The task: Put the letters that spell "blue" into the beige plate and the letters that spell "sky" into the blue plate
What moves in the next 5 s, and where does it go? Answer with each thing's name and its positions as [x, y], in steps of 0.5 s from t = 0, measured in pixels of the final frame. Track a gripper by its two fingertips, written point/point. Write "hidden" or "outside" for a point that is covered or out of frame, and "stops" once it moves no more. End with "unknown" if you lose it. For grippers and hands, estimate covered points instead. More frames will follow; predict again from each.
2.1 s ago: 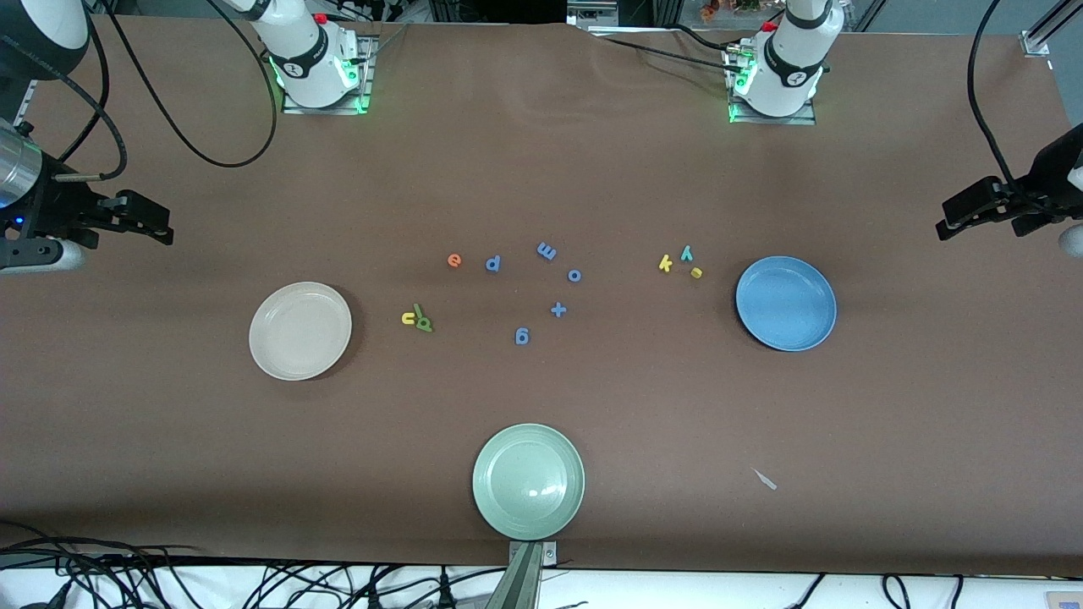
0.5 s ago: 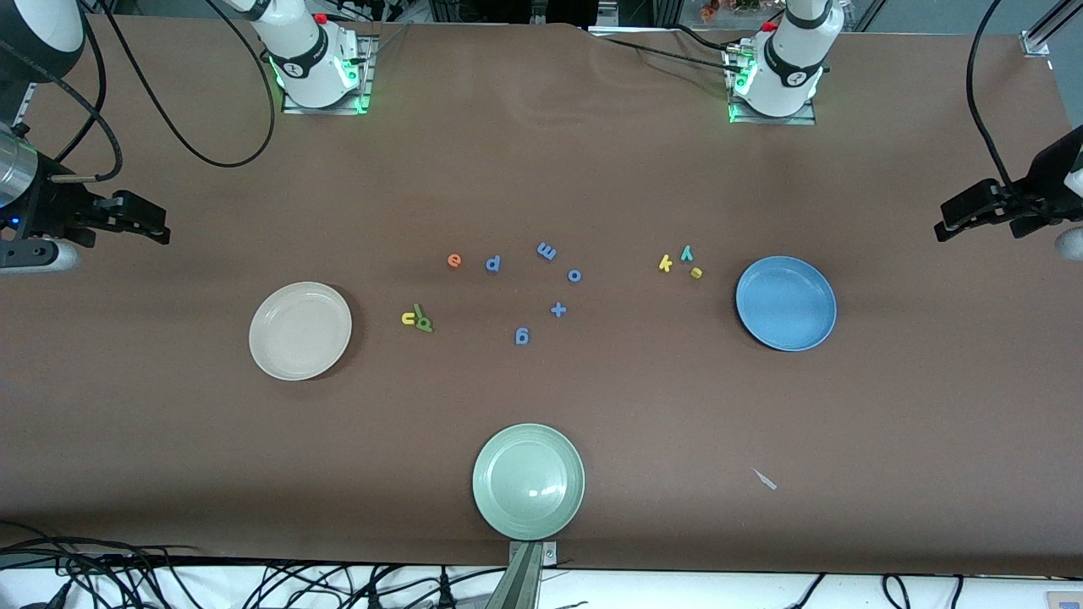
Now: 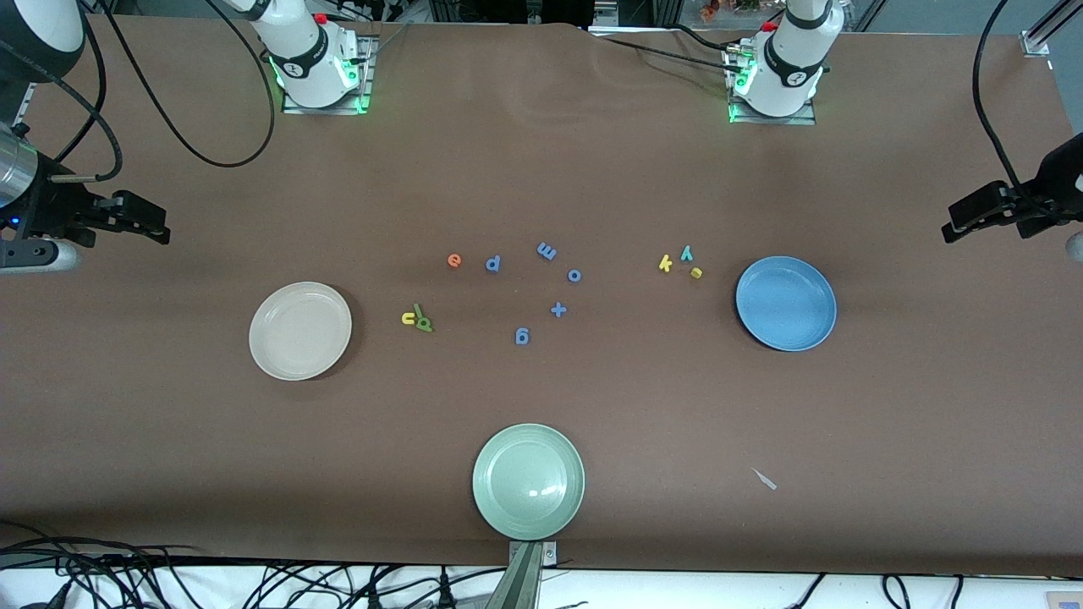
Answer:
robot's left gripper: [945, 236]/[1015, 231] [945, 237]/[1014, 232] [946, 241]/[1015, 235] [940, 244]/[1007, 239] [936, 247]/[1003, 242] stops

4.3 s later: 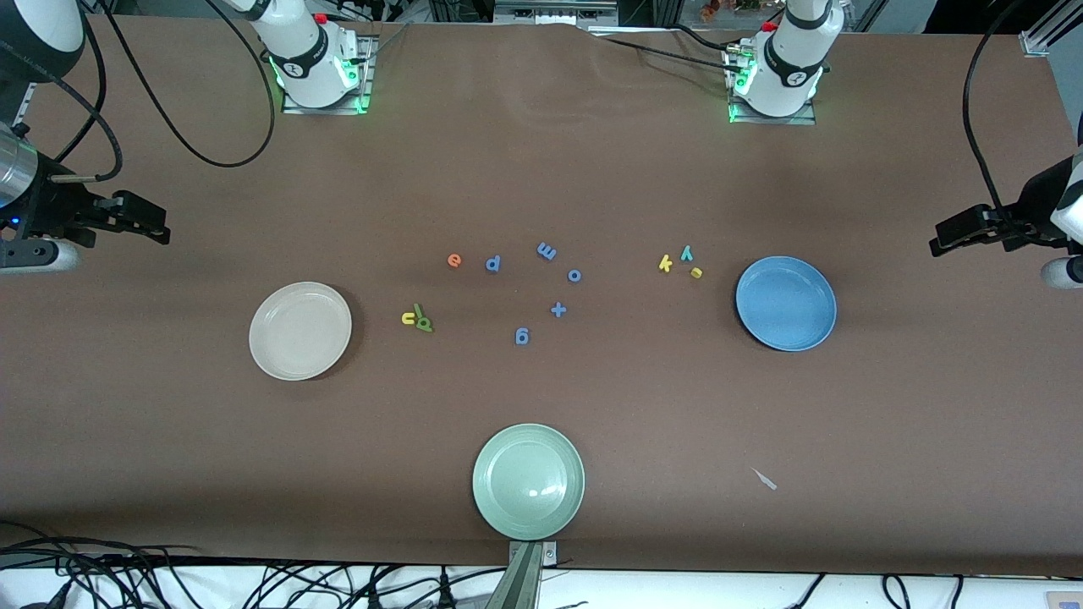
robot's left gripper: [933, 249]/[1000, 244] [932, 250]/[999, 245] [931, 258]/[995, 252] [873, 289]/[930, 275] [790, 305]/[834, 278] [721, 306]/[752, 276] [702, 300]/[721, 276] [690, 288]/[710, 265] stops
robot's right gripper: [97, 241]/[165, 239] [97, 241]/[165, 239] [97, 241]/[165, 239] [97, 242]/[165, 239] [97, 242]/[164, 239] [104, 250]/[170, 248] [179, 281]/[238, 276] [285, 304]/[338, 303] [324, 295]/[374, 298] [381, 270]/[426, 278] [416, 251]/[459, 258]

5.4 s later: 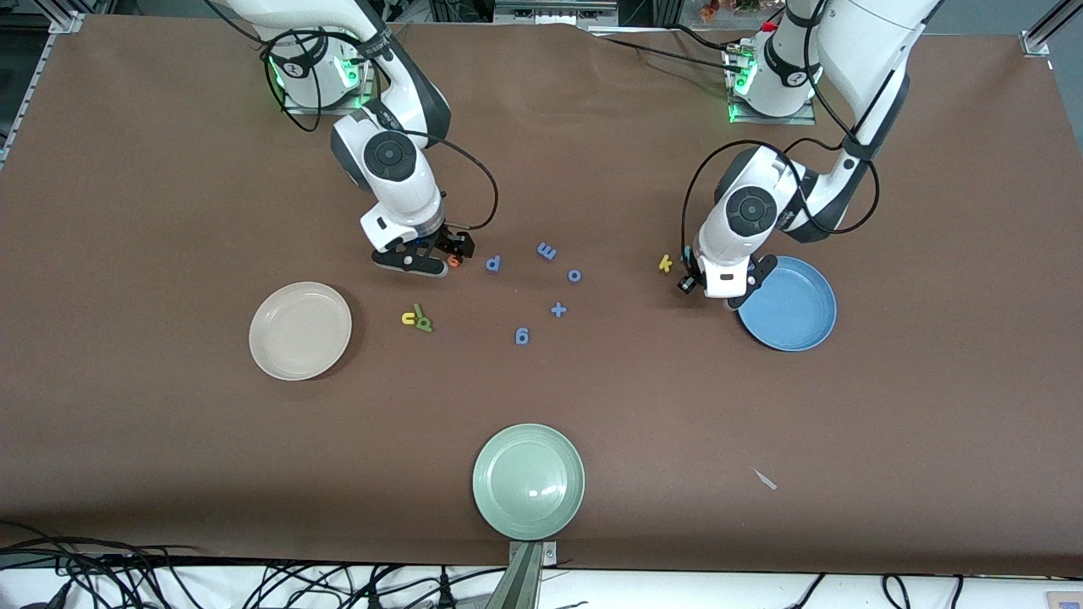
orange letter e: [454, 261] [454, 261] [454, 261] [454, 261] [454, 261] [454, 261] hidden hidden hidden [296, 310] [297, 310]
robot's left gripper: [691, 281]/[696, 275] [693, 280]/[696, 277] [751, 290]/[755, 286] [777, 291]/[780, 287] [765, 300]/[784, 279] [716, 294]/[735, 269] [657, 273]/[674, 250] [661, 278]/[670, 248] [667, 287]/[669, 248] [662, 287]/[677, 257] [652, 278]/[678, 257]
robot's right gripper: [417, 252]/[459, 260] [422, 260]/[462, 267] [424, 260]/[463, 268] [429, 259]/[461, 268] [437, 255]/[466, 264] [444, 259]/[462, 264] [440, 262]/[452, 266] [369, 269]/[383, 271] [286, 299]/[301, 299] [293, 300]/[327, 301] [355, 301]/[386, 306]

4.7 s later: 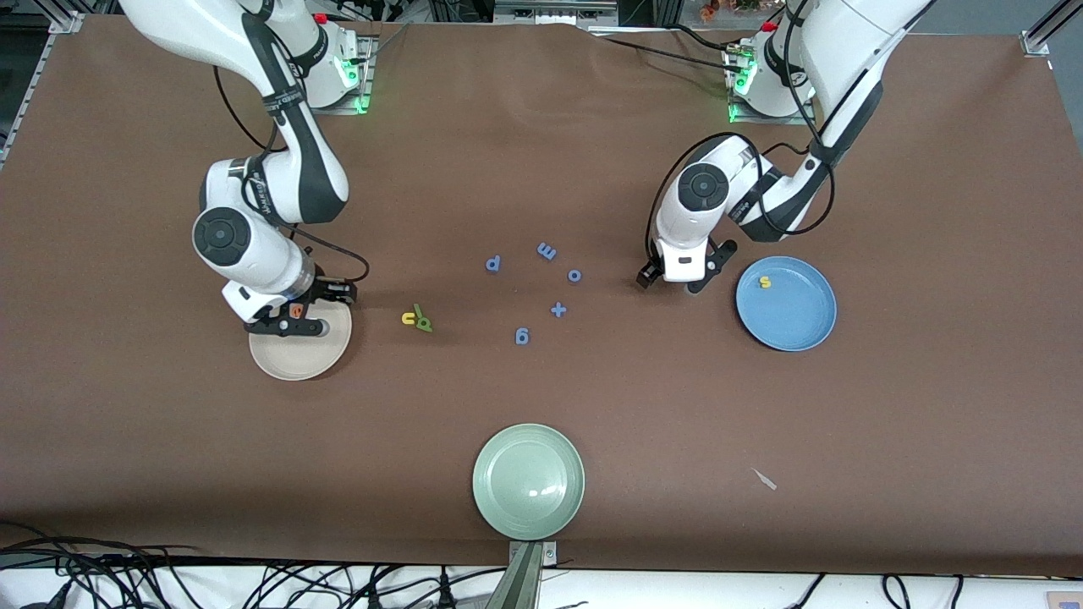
green letter l: [418, 311] [418, 311] [418, 311] [418, 311] [418, 311] [414, 312] [398, 316] [372, 321] [315, 330] hidden [311, 330]
robot's right gripper: [315, 300]/[348, 302] [382, 302]/[413, 308] [396, 303]/[425, 310] [402, 304]/[426, 309] [409, 306]/[420, 308] [409, 309]/[415, 310] [410, 310]/[414, 311] [370, 315]/[375, 316] [304, 320]/[316, 320] [331, 313]/[359, 314] [386, 307]/[413, 310]

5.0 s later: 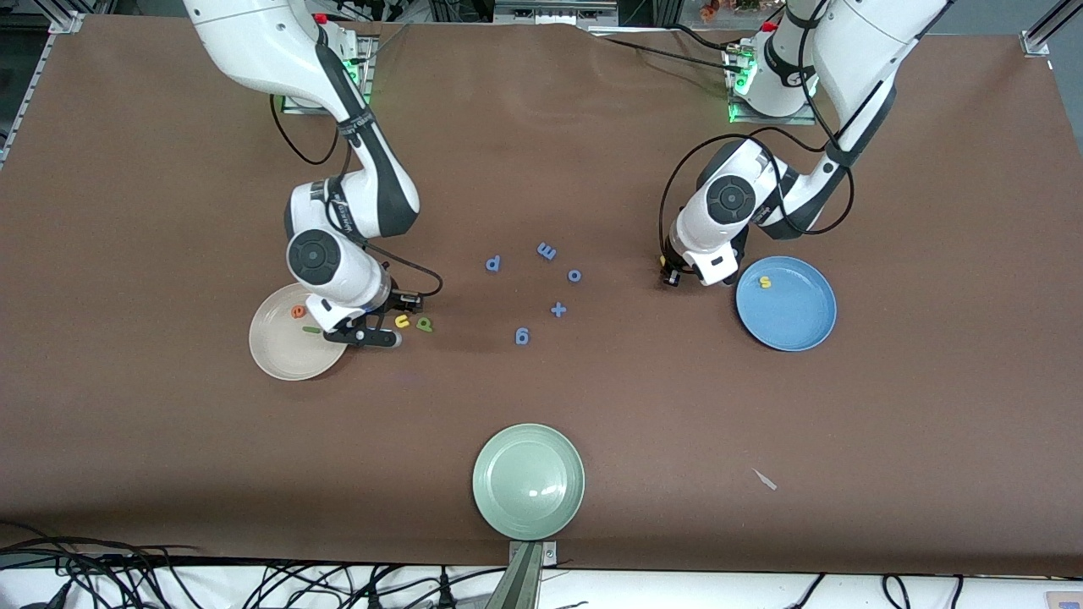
yellow letter u: [401, 321] [401, 321] [401, 321] [401, 321] [401, 321] [396, 323] [359, 328] [323, 330] hidden hidden [333, 330]
yellow letter k: [665, 262] [696, 275] [726, 288] [757, 301] [781, 301] hidden [778, 304] stops
robot's left gripper: [665, 272]/[669, 259] [669, 274]/[672, 261] [695, 292]/[698, 279] [756, 310]/[760, 296] [783, 309]/[787, 293] [772, 309]/[781, 284] [718, 285]/[730, 262] [691, 274]/[703, 252] [683, 266]/[698, 248] stops
robot's right gripper: [385, 307]/[413, 310] [385, 311]/[413, 312] [383, 314]/[411, 314] [383, 319]/[410, 318] [384, 320]/[408, 319] [389, 321]/[400, 321] [347, 327]/[359, 326] [316, 323]/[340, 321] [347, 319]/[377, 319] [398, 316]/[427, 318] [410, 318]/[437, 321]

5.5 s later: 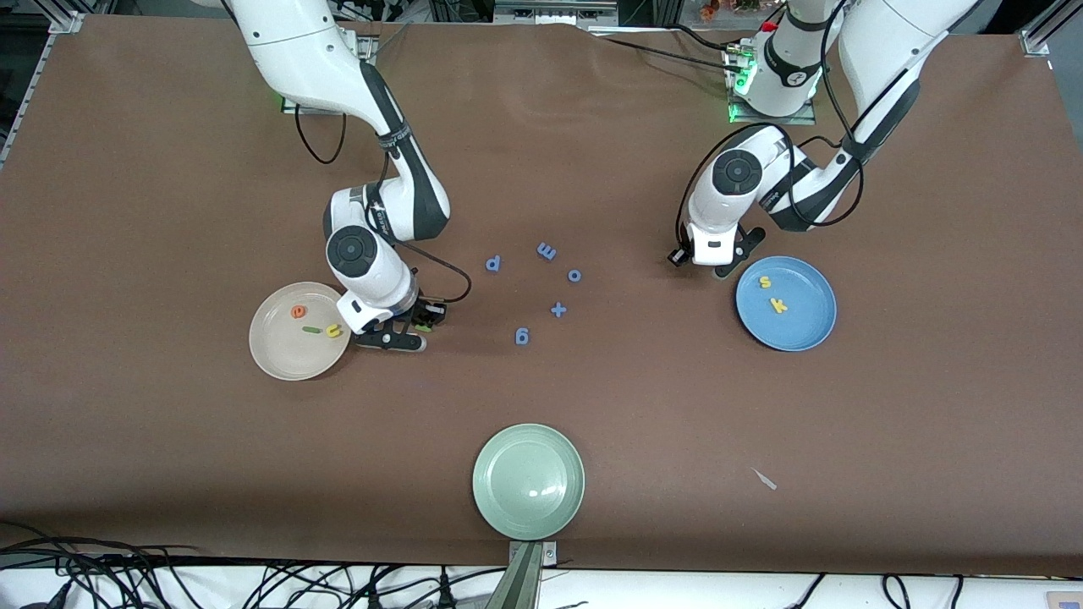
green letter b: [425, 325] [408, 326] [317, 308] hidden [310, 303] stops
robot's left gripper: [682, 259]/[690, 251] [683, 260]/[690, 252] [692, 268]/[699, 260] [711, 282]/[718, 273] [765, 299]/[773, 290] [786, 295]/[794, 286] [789, 294]/[803, 280] [790, 313]/[813, 289] [841, 331]/[871, 297] [917, 314]/[961, 277] [958, 289]/[1013, 258]
robot's right gripper: [416, 322]/[429, 324] [400, 324]/[412, 325] [315, 308]/[327, 307] [303, 298]/[332, 296] [279, 297]/[316, 294] [216, 276]/[261, 271] [176, 261]/[226, 254] [129, 209]/[180, 202] [121, 208]/[177, 201] [100, 209]/[169, 202] [83, 222]/[155, 216]

